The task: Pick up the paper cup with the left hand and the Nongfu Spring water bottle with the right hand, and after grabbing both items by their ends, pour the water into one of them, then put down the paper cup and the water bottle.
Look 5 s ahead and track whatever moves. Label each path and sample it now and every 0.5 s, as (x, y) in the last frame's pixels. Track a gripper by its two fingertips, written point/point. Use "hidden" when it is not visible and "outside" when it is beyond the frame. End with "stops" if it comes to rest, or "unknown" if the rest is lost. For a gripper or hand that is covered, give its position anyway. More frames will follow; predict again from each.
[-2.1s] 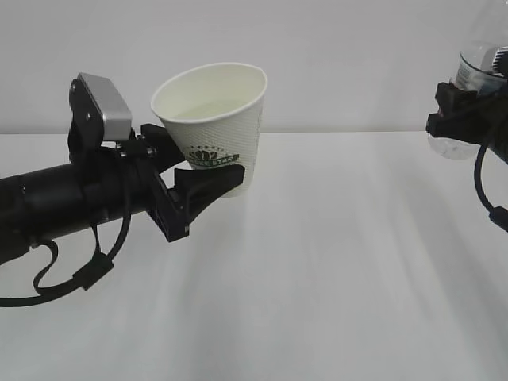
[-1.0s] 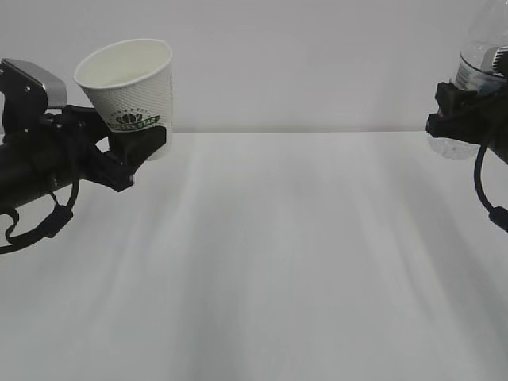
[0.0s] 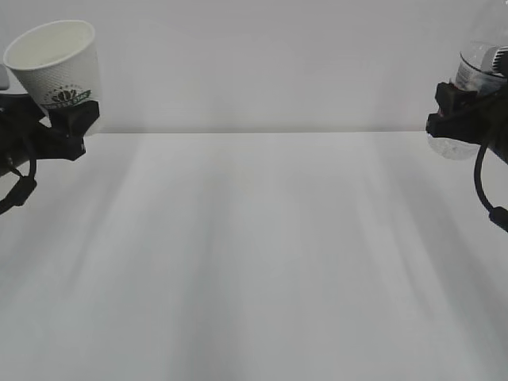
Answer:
white paper cup with green logo: (59, 76) (22, 75) (20, 87) (27, 111) (38, 117) (48, 121) (50, 128) (52, 135) (54, 138) stops
robot's left gripper: (58, 97)/(89, 105) (14, 97)/(48, 98) (8, 104)/(41, 104) (23, 136)/(54, 135) (36, 138)/(65, 137) (44, 139)/(72, 137) (46, 142)/(73, 140) (49, 156)/(75, 153) (43, 151)/(81, 148) (45, 156)/(84, 153) (27, 176)/(70, 174)

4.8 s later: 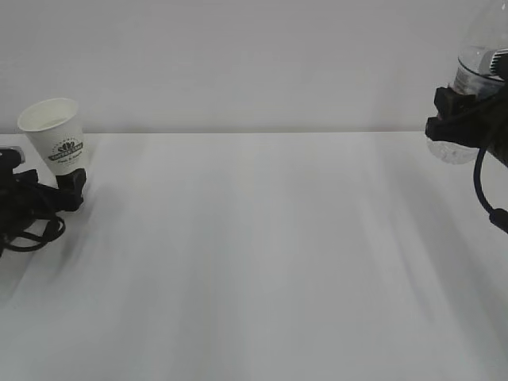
clear water bottle with red label: (478, 79) (474, 78) (472, 78) (470, 72) (453, 83) (440, 82) (426, 89) (413, 112) (409, 115) stops
robot's left gripper: (37, 173)/(79, 171) (8, 169)/(53, 167) outside/(40, 150) outside/(41, 150) (1, 151)/(43, 151) stops
robot's right gripper: (438, 101)/(469, 95) (432, 102)/(463, 95) (431, 102)/(462, 95) (431, 91)/(463, 84) (411, 120)/(440, 113) (402, 103)/(430, 97) (391, 108)/(416, 103) (383, 132)/(407, 127) (380, 135)/(408, 129) (376, 127)/(415, 119) (378, 124)/(418, 115)

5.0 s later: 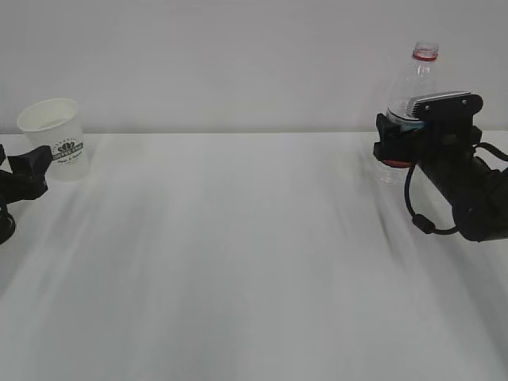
robot's left gripper: (3, 151)/(42, 151) (3, 151)/(41, 151) outside/(36, 141) outside/(15, 108) outside outside outside outside outside outside outside
robot's right gripper: (378, 124)/(418, 115) (388, 130)/(430, 120) (395, 135)/(438, 123) (409, 118)/(455, 106) (428, 122)/(477, 110) (447, 98)/(499, 86) (462, 85)/outside (479, 74)/outside (502, 72)/outside outside outside

